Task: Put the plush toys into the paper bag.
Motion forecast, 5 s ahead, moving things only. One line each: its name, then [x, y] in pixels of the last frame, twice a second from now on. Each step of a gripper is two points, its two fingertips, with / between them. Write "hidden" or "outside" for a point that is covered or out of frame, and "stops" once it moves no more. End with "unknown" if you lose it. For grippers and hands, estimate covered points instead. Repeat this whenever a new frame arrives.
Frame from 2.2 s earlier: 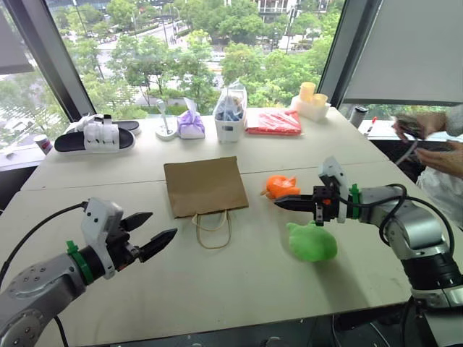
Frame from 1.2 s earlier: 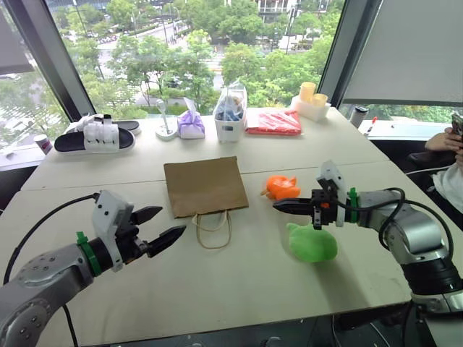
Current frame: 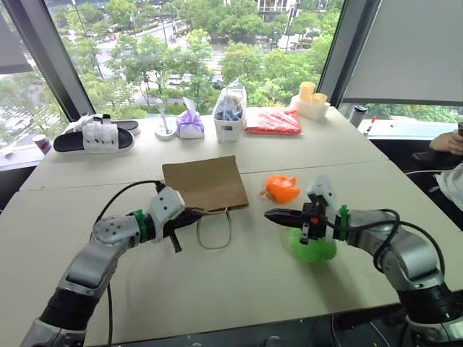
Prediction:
brown paper bag: [205, 188] [208, 194] [205, 196] [202, 197] [208, 202] [208, 202] [208, 202] [206, 202] [204, 199] [200, 198] [202, 203]
green plush toy: [312, 242] [312, 242] [312, 242] [312, 242] [313, 241] [318, 237] [310, 227] [262, 217] [206, 213] [194, 208] [198, 213]
left gripper: [201, 212]/[203, 215] [208, 181]/[210, 182] [204, 149]/[205, 150] [202, 146]/[204, 148] [210, 182]/[212, 183] [211, 181]/[212, 183] [211, 179]/[213, 181] [213, 175]/[215, 176] [218, 171]/[220, 172] [218, 168]/[220, 170] [212, 171]/[214, 172]
right gripper: [264, 215]/[265, 213] [227, 215]/[228, 213] [204, 217]/[206, 212] [211, 219]/[215, 210] [245, 221]/[253, 209] [278, 235]/[290, 219] [289, 233]/[302, 218] [245, 219]/[255, 208] [193, 215]/[202, 206] [182, 211]/[191, 198] [216, 200]/[232, 182]

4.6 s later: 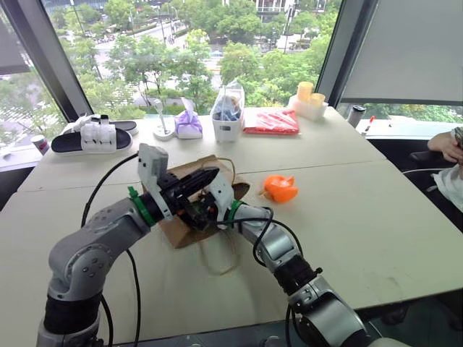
green plush toy: [194, 210] [200, 214] [202, 215] [203, 215] [203, 215] [201, 214] [200, 211] [195, 213] [196, 213] [196, 213] [206, 203]
orange plush toy: [281, 188] [281, 188] [280, 188] [280, 188] [270, 191] [236, 206] [216, 199] [212, 202] [213, 206] [213, 208] [218, 193]
left gripper: [218, 168]/[219, 169] [211, 171]/[212, 173] [210, 173]/[212, 175] [211, 173]/[213, 175] [212, 172]/[213, 173] [213, 168]/[214, 169] [215, 166]/[216, 168] [211, 168]/[213, 170] [214, 170]/[215, 172] [214, 171]/[216, 172] [207, 156]/[209, 157]
right gripper: [180, 214]/[191, 199] [225, 196]/[242, 178] [251, 192]/[272, 176] [263, 192]/[279, 181] [260, 193]/[270, 184] [228, 206]/[237, 197] [203, 198]/[213, 191] [198, 203]/[214, 190] [224, 224]/[240, 205] [237, 228]/[246, 216] [247, 200]/[249, 197]

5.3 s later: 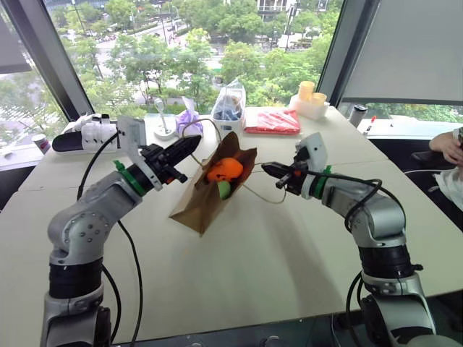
brown paper bag: [214, 184] [226, 185] [235, 189] [237, 189] [237, 189] [237, 189] [237, 189] [237, 189] [234, 189] [232, 188] [234, 184]
green plush toy: [220, 188] [230, 186] [238, 188] [240, 189] [242, 189] hidden hidden hidden hidden hidden hidden
orange plush toy: [226, 170] [236, 170] [242, 172] [245, 173] [246, 173] hidden hidden hidden hidden hidden hidden
left gripper: [200, 135]/[201, 137] [203, 142]/[204, 143] [204, 150]/[205, 151] [201, 154]/[207, 157] [195, 159]/[211, 165] [198, 168]/[221, 177] [207, 178]/[230, 191] [217, 189]/[238, 204] [213, 189]/[236, 204] [218, 189]/[234, 197] [223, 187]/[226, 189]
right gripper: [261, 166]/[263, 164] [264, 157]/[265, 155] [266, 154]/[267, 153] [265, 155]/[272, 150] [262, 157]/[279, 147] [254, 165]/[278, 152] [249, 175]/[272, 163] [244, 184]/[266, 174] [247, 181]/[256, 178] [253, 181]/[254, 180] [264, 181]/[265, 179]

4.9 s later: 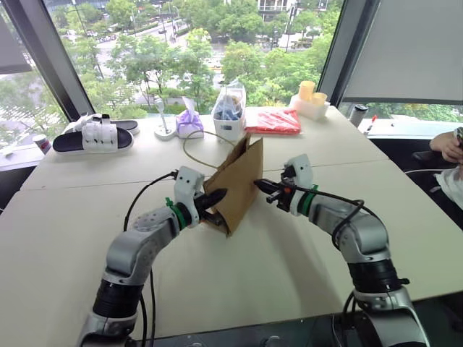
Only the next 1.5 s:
brown paper bag: [233, 184] [240, 181] [238, 200] [236, 199]
left gripper: [224, 189]/[227, 190] [218, 181]/[221, 182] [213, 196]/[216, 199] [189, 184]/[192, 206]
right gripper: [253, 182]/[255, 181] [306, 175]/[307, 173] [313, 189]/[314, 187] [293, 202]/[294, 200]

